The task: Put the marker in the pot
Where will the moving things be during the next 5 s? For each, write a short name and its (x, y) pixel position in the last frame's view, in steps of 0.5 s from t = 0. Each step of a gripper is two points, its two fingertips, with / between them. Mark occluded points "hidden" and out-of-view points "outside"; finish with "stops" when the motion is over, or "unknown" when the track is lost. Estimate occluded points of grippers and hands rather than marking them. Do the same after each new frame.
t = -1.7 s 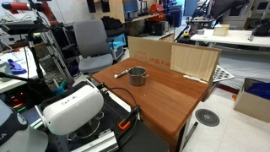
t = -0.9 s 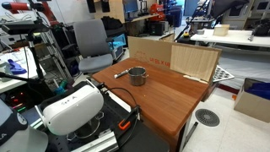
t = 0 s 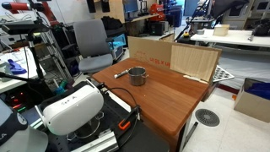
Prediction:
gripper: (106, 12)/(94, 13) (106, 12)/(93, 13) (108, 21)/(96, 20) (110, 41)/(99, 39) (117, 52)/(105, 49) (117, 57)/(107, 54) (119, 64)/(109, 60) (122, 70)/(112, 67) (123, 72)/(114, 69) (127, 75)/(119, 72) (127, 74)/(122, 72)

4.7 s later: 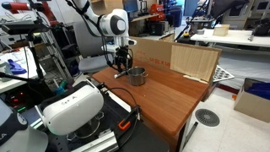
black and white marker: (122, 73) (122, 73) (122, 73) (121, 69) (120, 57) (124, 51) (130, 50) (134, 52) (138, 56) (140, 64) (138, 72)
gripper: (127, 74)/(120, 72) (125, 73)/(123, 72) (125, 73)/(123, 72) (123, 70)/(121, 70) (120, 57)/(118, 57) (124, 46)/(122, 45) (132, 47)/(130, 47) (136, 53)/(135, 52) (141, 56)/(139, 55) (143, 64)/(141, 63) (143, 70)/(140, 69)

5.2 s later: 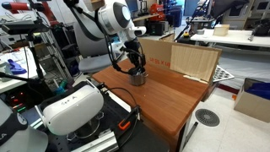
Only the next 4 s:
gripper: (143, 71)/(139, 70) (144, 71)/(136, 69) (144, 68)/(136, 66) (139, 60)/(130, 58) (128, 56)/(119, 52) stops

